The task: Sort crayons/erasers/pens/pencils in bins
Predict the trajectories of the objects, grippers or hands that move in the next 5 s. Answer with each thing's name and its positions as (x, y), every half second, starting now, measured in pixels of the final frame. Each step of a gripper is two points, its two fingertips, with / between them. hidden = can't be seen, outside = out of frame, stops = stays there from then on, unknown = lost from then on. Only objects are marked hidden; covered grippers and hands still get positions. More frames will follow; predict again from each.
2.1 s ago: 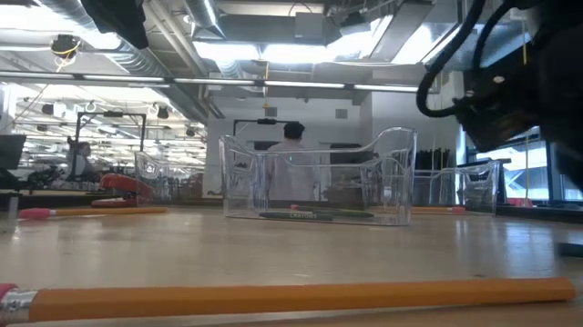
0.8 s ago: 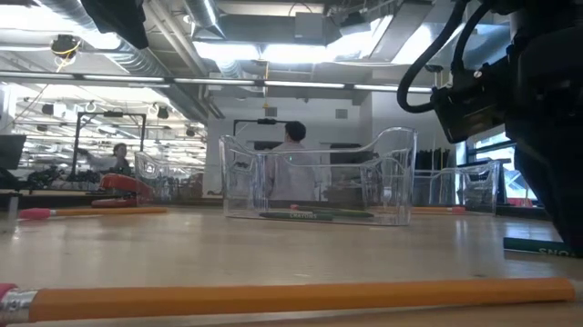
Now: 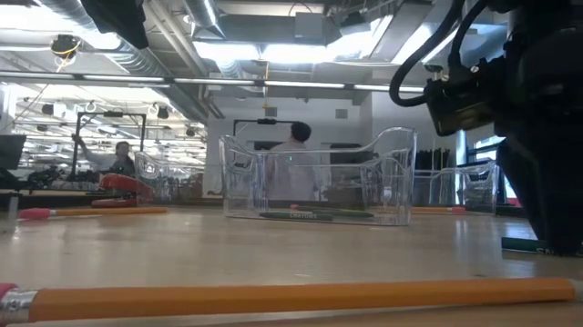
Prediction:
dark green crayon: (554, 247) (552, 246) (511, 216) (456, 175) (401, 134) (312, 90) (328, 169) (326, 193) (326, 202) (326, 211) (326, 213)
robot's left gripper: (144, 46)/(140, 36) (144, 46)/(140, 36) (144, 46)/(140, 36) (144, 46)/(140, 36) (144, 46)/(140, 36) (144, 46)/(141, 36) (153, 41)/(151, 31) (160, 38)/(158, 28) (165, 39)/(163, 29) (151, 49)/(150, 40) (58, 80)/(66, 77)
robot's right gripper: (558, 277)/(550, 273) (549, 276)/(543, 273) (521, 268)/(520, 267) (484, 237)/(484, 237) (371, 132)/(373, 135) (297, 89)/(298, 90) (317, 170)/(318, 170) (316, 194)/(317, 194) (314, 194)/(317, 195) (304, 155)/(308, 156) (281, 30)/(280, 39)

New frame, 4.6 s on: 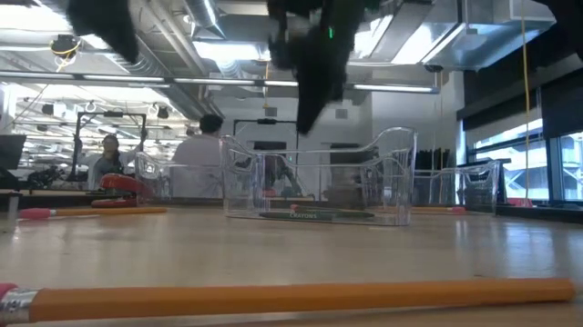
dark green crayon: (326, 213) (326, 213) (326, 213) (326, 213) (326, 213) (326, 213) (326, 213) (333, 213) (341, 213) stops
orange pencil with pink eraser: (93, 212) (93, 212) (93, 212) (93, 212) (91, 212) (91, 212) (94, 212) (129, 157) (145, 94) (159, 54) (166, 48)
clear plastic bin: (318, 183) (318, 183) (318, 183) (318, 183) (318, 183) (318, 183) (318, 183) (327, 183) (335, 183) stops
robot's left gripper: (134, 62)/(135, 55) (54, 81)/(63, 78) (32, 174)/(43, 173) (34, 203)/(44, 203) (38, 208)/(48, 209) (37, 222)/(46, 224) (40, 221)/(41, 221) (77, 154)/(77, 153) (79, 83)/(79, 82) (96, 35)/(97, 34) (99, 33)/(99, 32)
robot's right gripper: (298, 130)/(301, 133) (278, 13)/(277, 24) (278, 5)/(276, 15) (277, 5)/(276, 15) (277, 5)/(276, 16) (277, 5)/(276, 16) (277, 6)/(276, 16) (278, 19)/(275, 24) (274, 29)/(271, 32) (243, 29)/(241, 30) (230, 75)/(227, 71)

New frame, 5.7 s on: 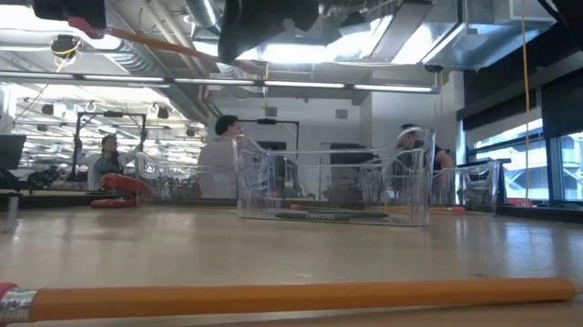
orange pencil with pink eraser: (168, 47) (166, 46) (165, 44) (176, 49) (206, 61) (259, 42) (322, 47) (372, 89) (415, 136) (415, 167) (424, 202)
robot's left gripper: (98, 32)/(99, 30) (99, 32)/(99, 30) (97, 33)/(97, 30) (100, 40)/(103, 24) (130, 19)/(133, 2) outside outside outside outside stops
robot's right gripper: (223, 60)/(221, 56) (220, 76)/(219, 72) (222, 79)/(221, 78) (219, 76)/(219, 76) (255, 95)/(254, 94) (292, 50)/(292, 50) (361, 53)/(361, 53) (418, 102)/(418, 101) (442, 141)/(442, 140) (434, 170)/(434, 169) (433, 175)/(432, 173)

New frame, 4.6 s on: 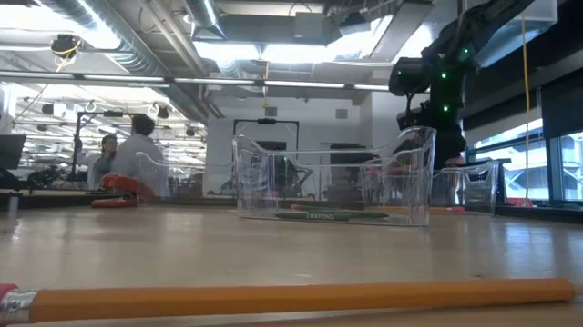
orange pencil with pink eraser: (414, 173) (426, 210) stops
robot's left gripper: outside outside (167, 3)/outside (37, 18)/(42, 2) outside outside outside outside outside outside outside
robot's right gripper: (433, 173)/(433, 171) (432, 175)/(432, 173) (423, 151)/(424, 150) (383, 79)/(382, 82) (370, 16)/(366, 22) outside/(362, 6) outside/(362, 6) outside/(359, 3) outside stops

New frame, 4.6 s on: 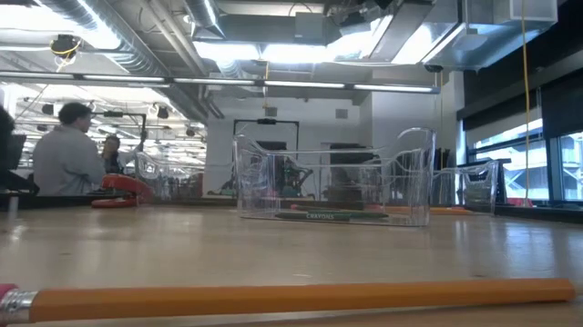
black pen: hidden hidden hidden hidden hidden (56, 63) (161, 76) (128, 135) (55, 203) (40, 217) (40, 217)
robot's left gripper: outside outside outside outside outside outside (124, 88)/(123, 87) (192, 97)/(192, 97) (188, 101)/(188, 101) (96, 110)/(96, 110) (82, 112)/(86, 109)
robot's right gripper: outside outside outside/(355, 0) outside/(355, 0) outside/(355, 0) (371, 4)/(367, 10) (392, 20)/(387, 27) (392, 20)/(387, 26) (387, 17)/(383, 23) (376, 8)/(372, 15) (376, 8)/(371, 14)

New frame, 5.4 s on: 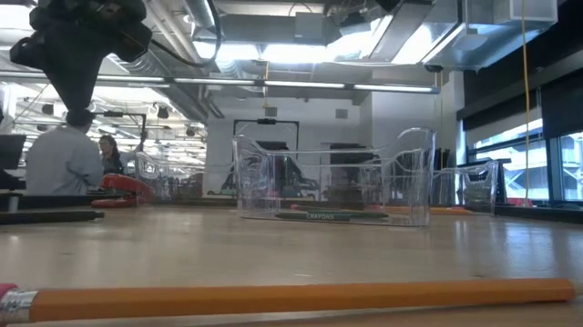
black pen: (40, 217) (40, 217) (40, 217) (40, 217) (40, 217) (40, 217) (41, 216) (41, 215) (47, 202) (61, 170) (74, 139)
robot's left gripper: (76, 110)/(81, 107) (80, 111)/(84, 108) (84, 109)/(88, 106) (71, 103)/(75, 100) (58, 152)/(75, 142) (63, 204)/(76, 202) (55, 224)/(67, 230) (59, 226)/(66, 229) (74, 226)/(75, 226) (79, 215)/(80, 216) (121, 153)/(122, 152)

